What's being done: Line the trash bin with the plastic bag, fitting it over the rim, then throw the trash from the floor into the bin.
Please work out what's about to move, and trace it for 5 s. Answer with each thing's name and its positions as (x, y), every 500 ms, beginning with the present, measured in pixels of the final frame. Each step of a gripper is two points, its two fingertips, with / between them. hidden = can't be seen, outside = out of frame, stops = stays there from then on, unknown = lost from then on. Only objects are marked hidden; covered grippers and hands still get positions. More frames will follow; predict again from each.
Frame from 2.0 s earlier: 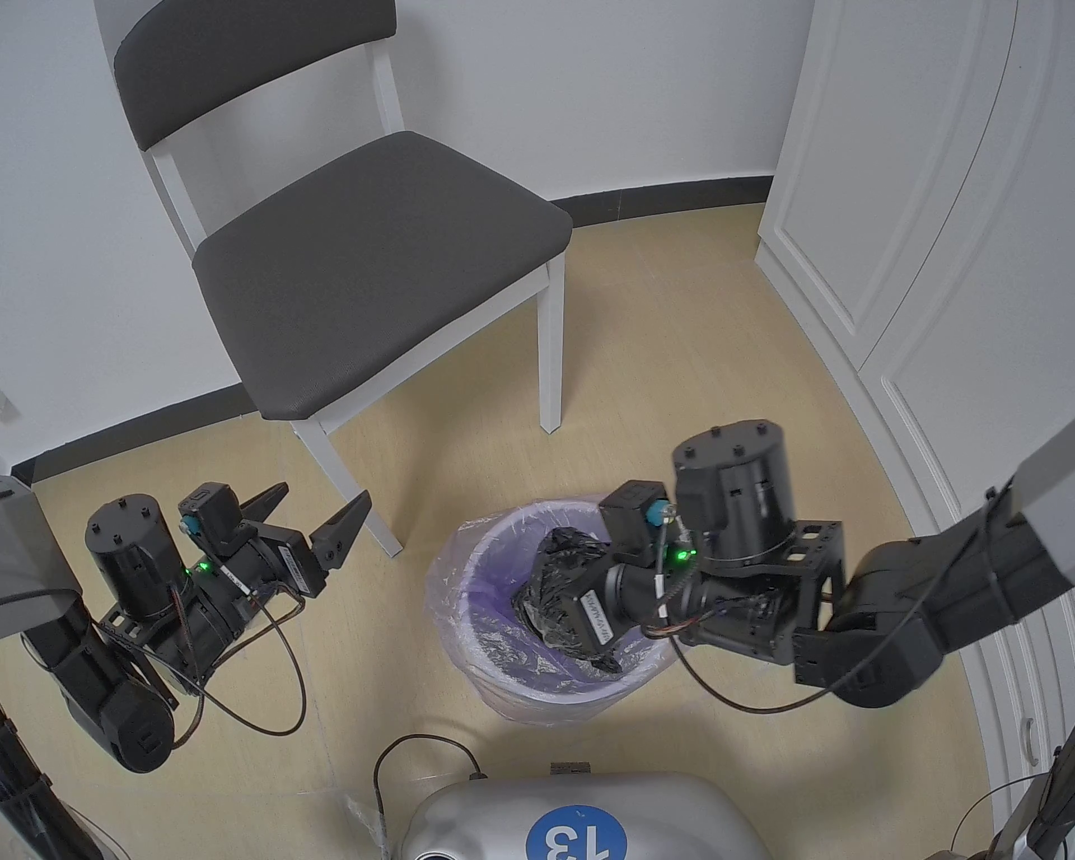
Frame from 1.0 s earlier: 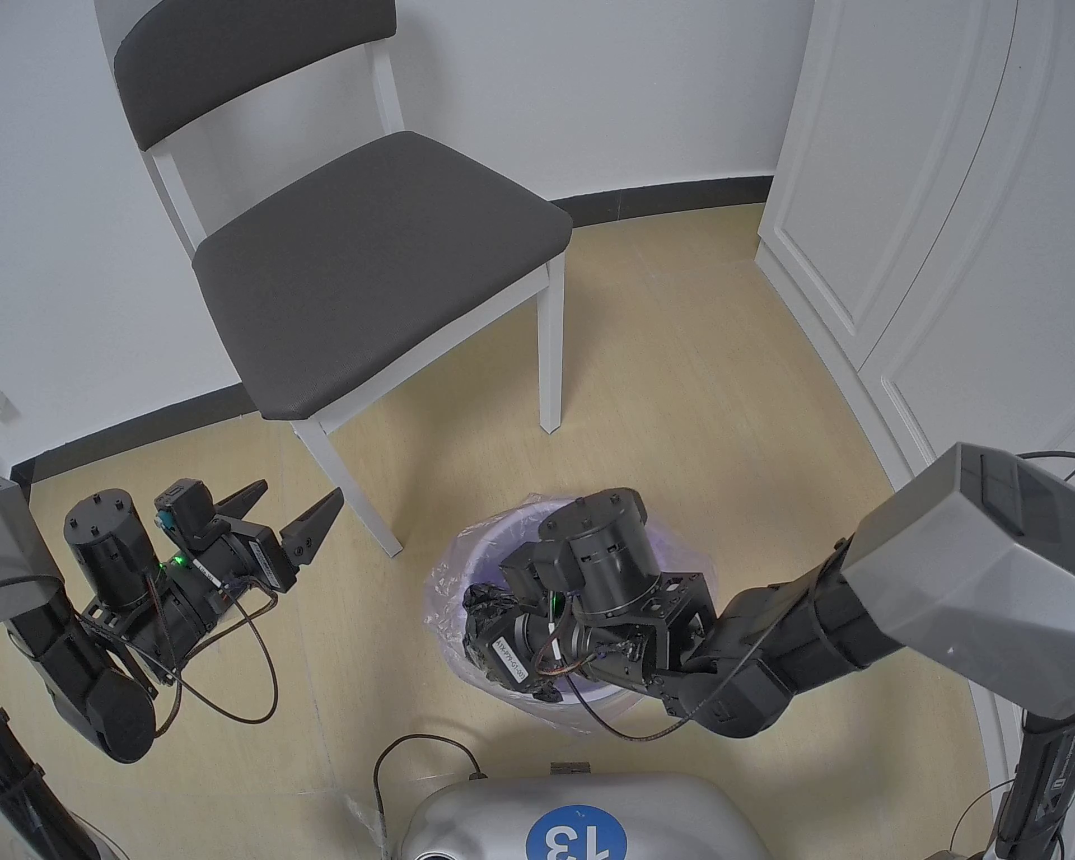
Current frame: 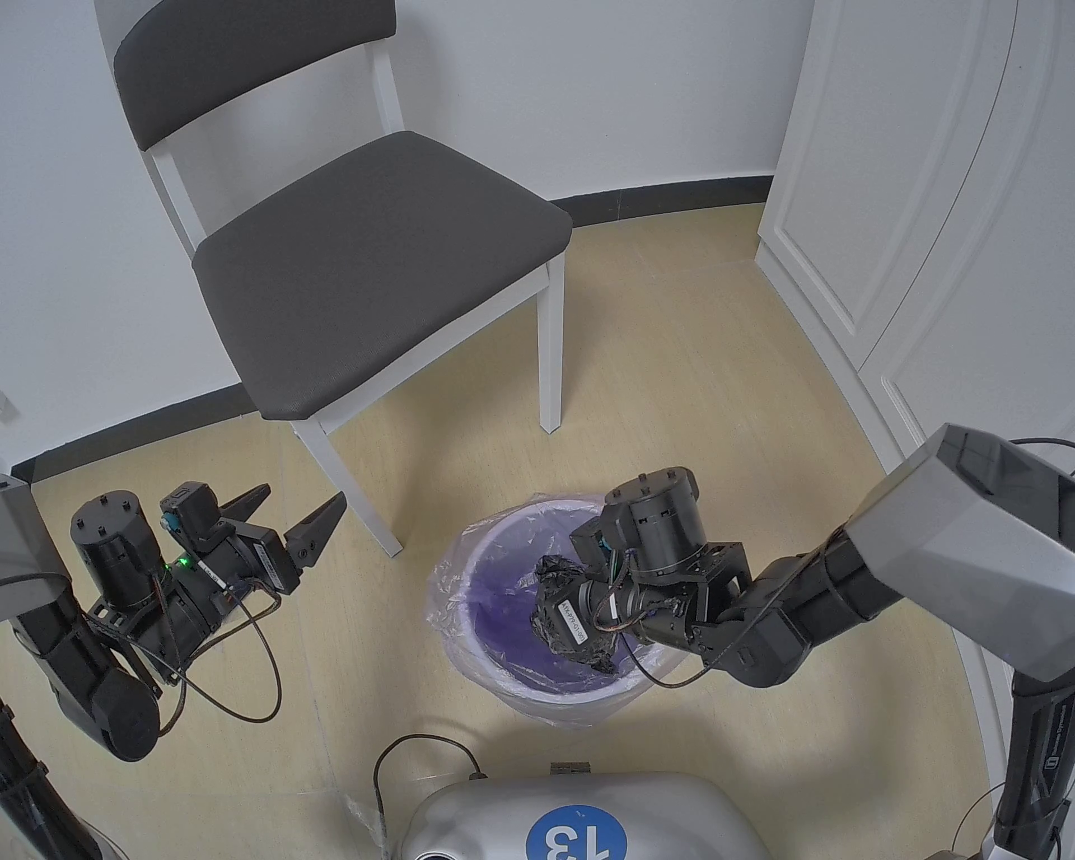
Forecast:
black crumpled plastic bag: (580, 611) (574, 625) (568, 579) (580, 640) (565, 605) (561, 600) (563, 638) (565, 612) (567, 586) (566, 591) (559, 655)
robot's left gripper: (271, 492)/(344, 505) (272, 493)/(345, 506) (276, 494)/(350, 508) (283, 500)/(357, 516) (282, 500)/(356, 515) (282, 501)/(356, 516) (280, 499)/(354, 514) (281, 500)/(354, 514) (283, 501)/(357, 517) (280, 499)/(354, 514) (285, 506)/(359, 522)
robot's right gripper: (555, 584)/(560, 581) (550, 596)/(554, 593) (555, 549)/(559, 546) (564, 633)/(568, 630) (549, 558)/(553, 555) (557, 579)/(561, 576) (536, 612)/(540, 608) (560, 584)/(564, 581) (562, 553)/(566, 550) (551, 548)/(574, 530) (528, 565)/(605, 505)

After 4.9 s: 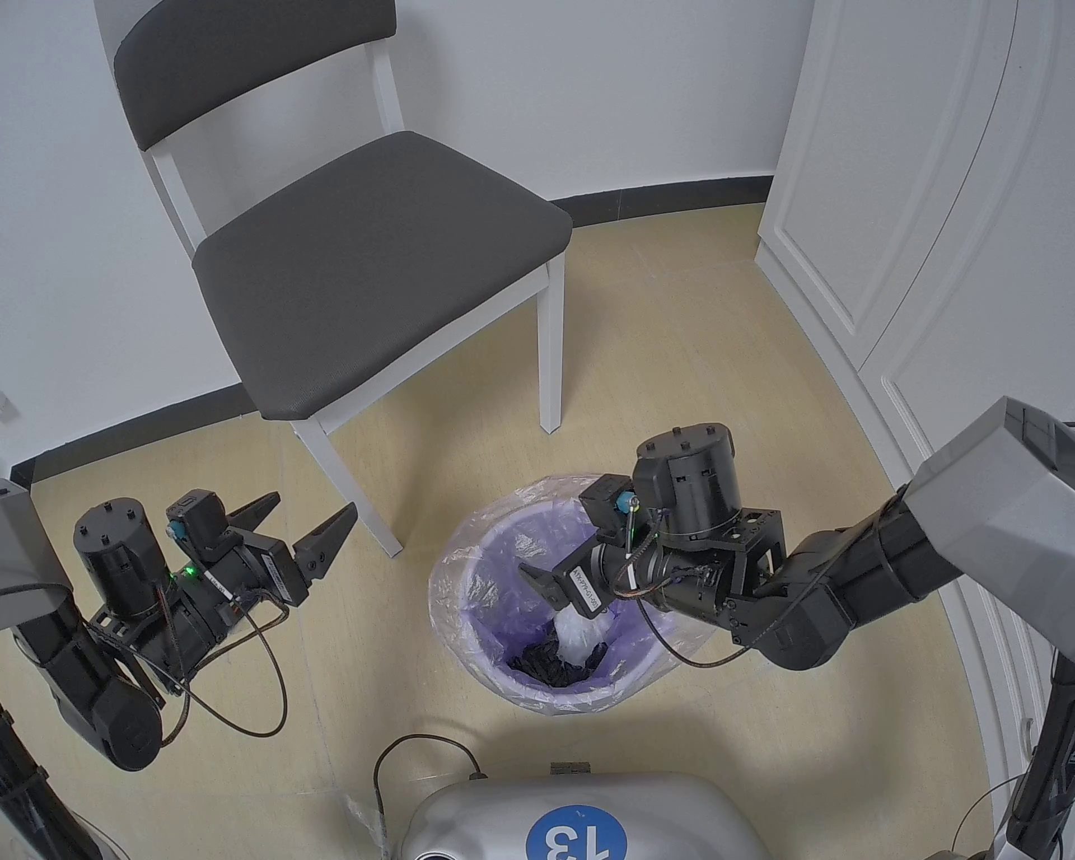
robot's left gripper: (281, 502)/(356, 517) (307, 538)/(382, 556) (343, 583)/(410, 582) (312, 573)/(381, 571) (294, 566)/(366, 564) (307, 561)/(382, 564) (348, 592)/(423, 593) (391, 595)/(457, 582) (424, 581)/(464, 573) (440, 571)/(443, 570) (438, 564)/(441, 564)
robot's right gripper: (524, 566)/(601, 505) (608, 584)/(683, 524) (671, 577)/(753, 553) (682, 576)/(752, 575) (679, 551)/(730, 571) (698, 581)/(700, 582) (693, 572)/(695, 573) (693, 586)/(695, 586) (694, 591)/(696, 592) (693, 586)/(695, 586) (711, 594)/(713, 594)

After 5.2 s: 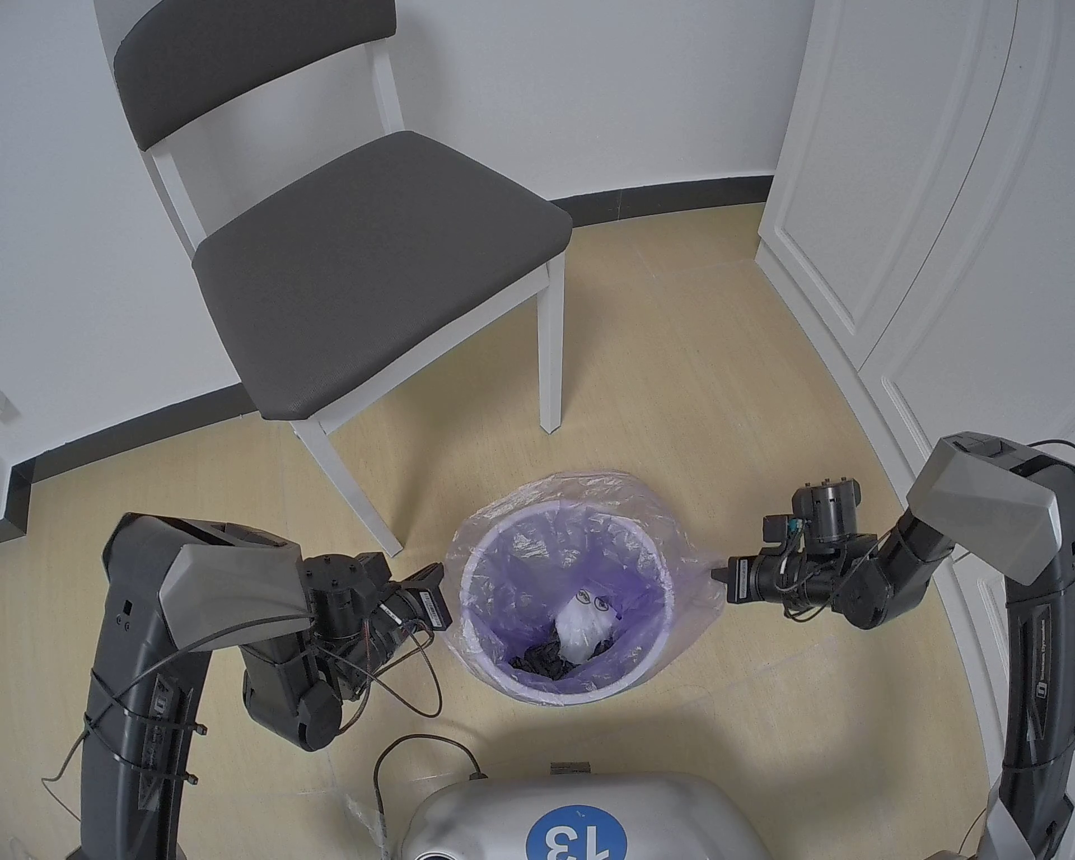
translucent purple bin liner: (578, 590) (569, 591) (566, 596) (563, 602) (562, 605) (566, 601) (571, 599) (575, 598) (577, 598) (583, 601) (583, 606)
robot's left gripper: (443, 573)/(446, 573) (447, 591)/(450, 591) (447, 592)/(450, 592) (441, 594)/(445, 594) (421, 604)/(424, 605) (400, 571)/(422, 569) (413, 553)/(475, 545) (434, 552)/(475, 544) (451, 547)/(454, 547) (454, 559)/(457, 559) (466, 568)/(469, 568)
robot's right gripper: (709, 570)/(712, 569) (683, 579)/(686, 579) (677, 569)/(680, 569) (667, 582)/(669, 581) (653, 585)/(710, 565) (672, 566)/(733, 544) (685, 556)/(747, 534) (692, 549)/(755, 527) (693, 543)/(755, 521) (690, 536)/(751, 516) (682, 538)/(742, 518)

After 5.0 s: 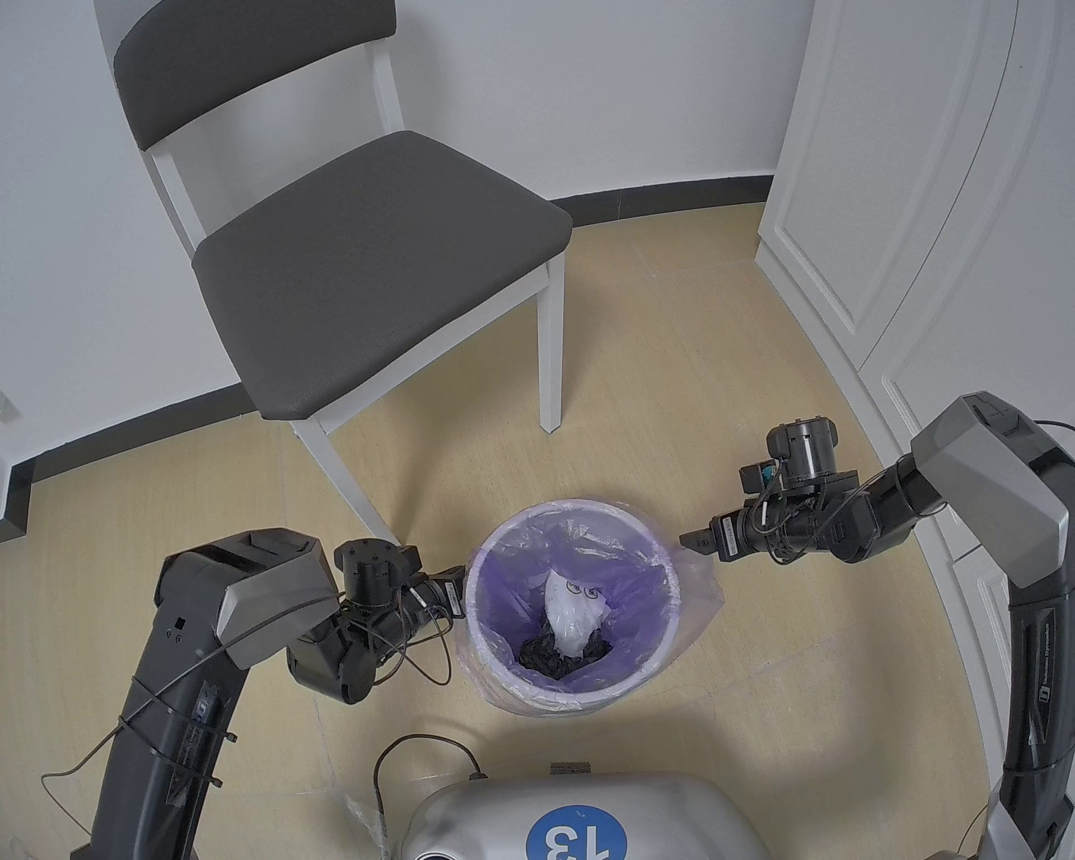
robot's left gripper: (466, 568)/(469, 568) (472, 546)/(475, 546) (460, 545)/(463, 545) (460, 544)/(463, 544) (427, 540)/(473, 550) (386, 528)/(449, 544) (364, 512)/(435, 532) (310, 478)/(392, 499) (211, 364)/(304, 372) (40, 338)/(113, 325) outside
robot's right gripper: (682, 538)/(742, 518) (676, 552)/(736, 530) (673, 569)/(731, 543) (660, 577)/(715, 547) (668, 586)/(723, 556) (689, 575)/(747, 546) (727, 543)/(793, 520) (803, 485)/(875, 468) (892, 345)/(967, 356) (1025, 285)/outside outside

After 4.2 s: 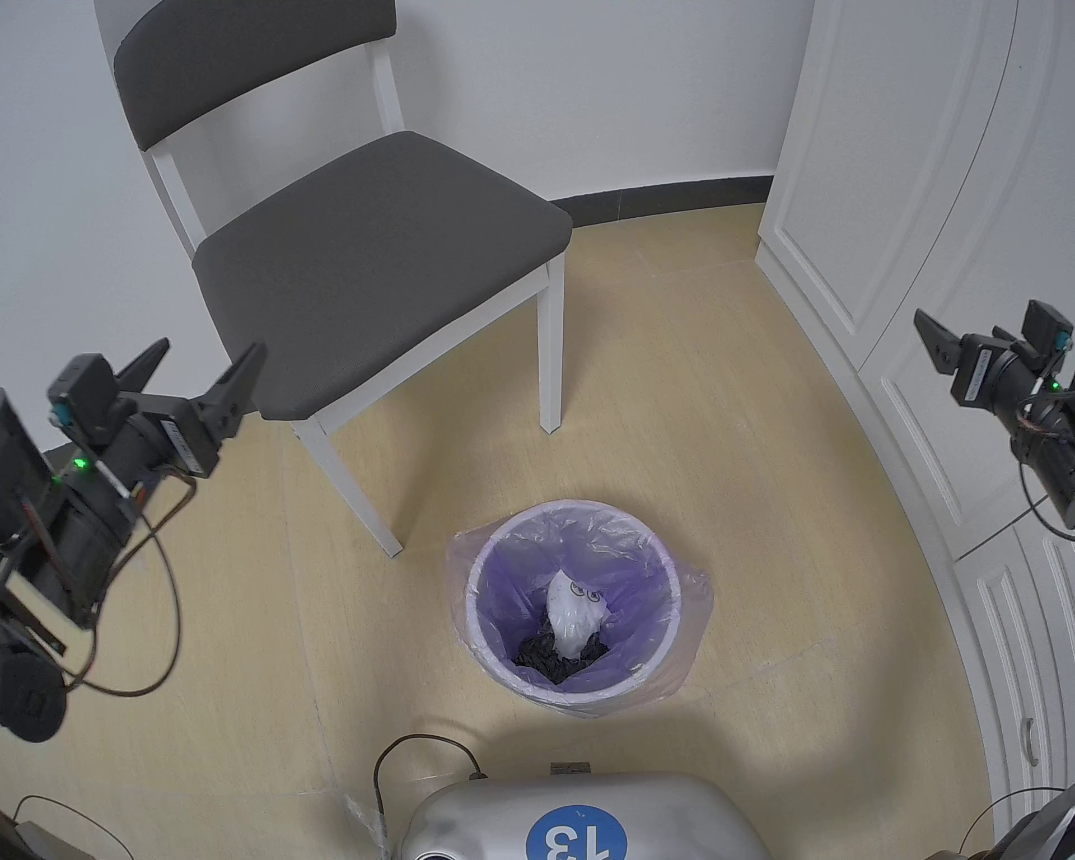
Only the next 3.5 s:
robot's left gripper: (153, 343)/(245, 345) outside/(9, 327) outside outside outside (24, 693)/(95, 743) (57, 722)/(133, 761) (56, 720)/(133, 760)
robot's right gripper: (934, 305)/(1007, 325) outside outside outside outside (1065, 675)/outside (1024, 710)/outside (1016, 718)/(1072, 683)

